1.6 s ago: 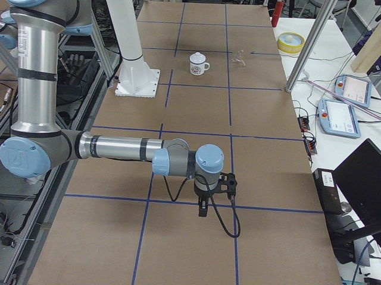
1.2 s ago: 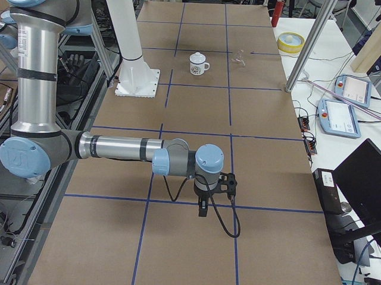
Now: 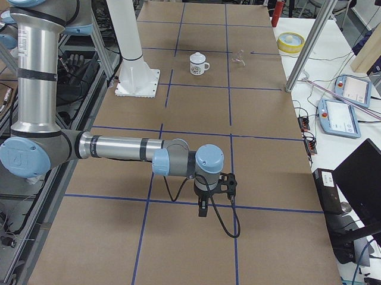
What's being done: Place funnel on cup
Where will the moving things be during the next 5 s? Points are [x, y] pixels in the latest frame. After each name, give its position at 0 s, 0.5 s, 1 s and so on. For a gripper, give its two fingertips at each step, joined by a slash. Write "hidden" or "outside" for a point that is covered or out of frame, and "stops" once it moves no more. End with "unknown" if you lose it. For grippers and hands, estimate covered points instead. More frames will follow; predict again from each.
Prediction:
robot's left gripper: outside [217, 2]/[220, 5] [208, 19]/[214, 22] [201, 35]/[208, 40] [196, 47]/[204, 53] [195, 51]/[202, 57] [195, 54]/[201, 59] [196, 55]/[200, 59] [200, 46]/[202, 48] [194, 41]/[197, 43] [191, 50]/[193, 52]

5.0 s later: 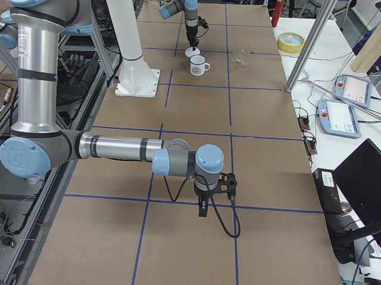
robot's left gripper: [191, 50]/[193, 53] [191, 53]/[193, 56] [194, 45]/[200, 50] [210, 41]/[218, 42] [226, 43]/[236, 39] [234, 48]/[244, 43] [236, 51]/[245, 46] [237, 53]/[246, 48] [238, 54]/[245, 50] [239, 55]/[245, 51] [242, 54]/[243, 54]

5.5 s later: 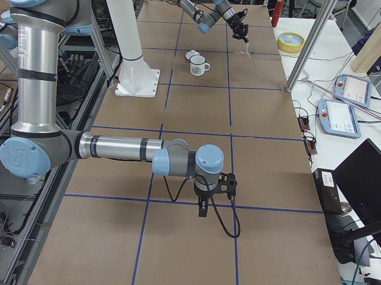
clear funnel: [243, 49] [228, 46] [212, 44] [200, 46] [196, 51] [196, 55] [196, 59] stops
robot's left gripper: [246, 45]/[246, 45] [240, 37]/[240, 36] [222, 41]/[223, 41] [204, 51]/[205, 51] [203, 55]/[204, 55] [200, 59]/[201, 60] [202, 61]/[202, 61] [203, 62]/[203, 62] [203, 62]/[204, 63] [200, 58]/[207, 64] [209, 35]/[215, 42]

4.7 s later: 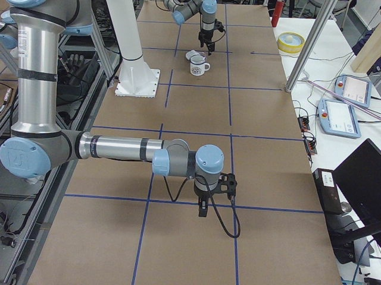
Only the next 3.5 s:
robot's left gripper: [202, 49]/[209, 56] [216, 22]/[220, 28] [216, 2]/[216, 8] outside/[210, 1] outside outside/[213, 1] outside/[210, 1] outside/[205, 1]

